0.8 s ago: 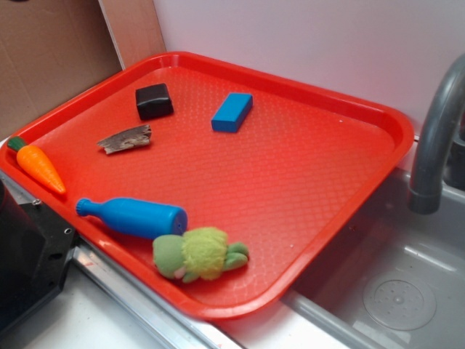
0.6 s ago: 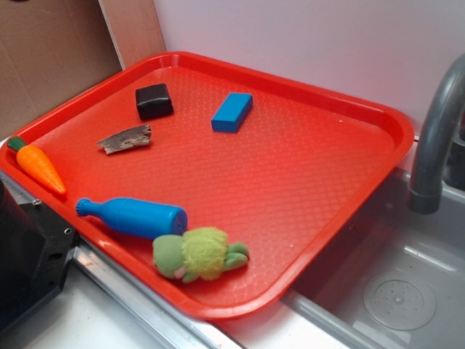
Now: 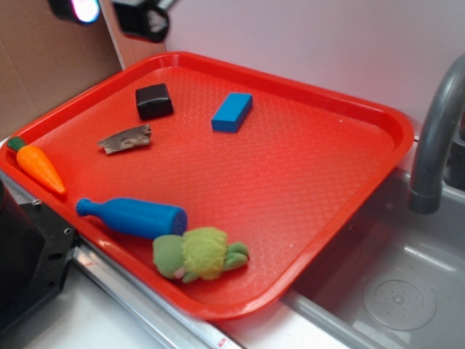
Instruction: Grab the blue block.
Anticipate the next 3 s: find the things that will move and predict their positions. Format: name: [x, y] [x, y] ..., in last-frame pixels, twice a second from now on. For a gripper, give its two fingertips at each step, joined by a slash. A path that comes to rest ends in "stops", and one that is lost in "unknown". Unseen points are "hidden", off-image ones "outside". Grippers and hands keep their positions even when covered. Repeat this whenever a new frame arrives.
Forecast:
blue rectangular block: [232, 112] [232, 112] [232, 112] [232, 112] [229, 113] [215, 101] [185, 59]
robot's right gripper: [97, 30]/[151, 42] [117, 34]/[173, 45] [177, 83]/[228, 90] [217, 108]/[265, 119] [193, 121]/[239, 130] [214, 120]/[247, 128] [180, 71]/[211, 86]

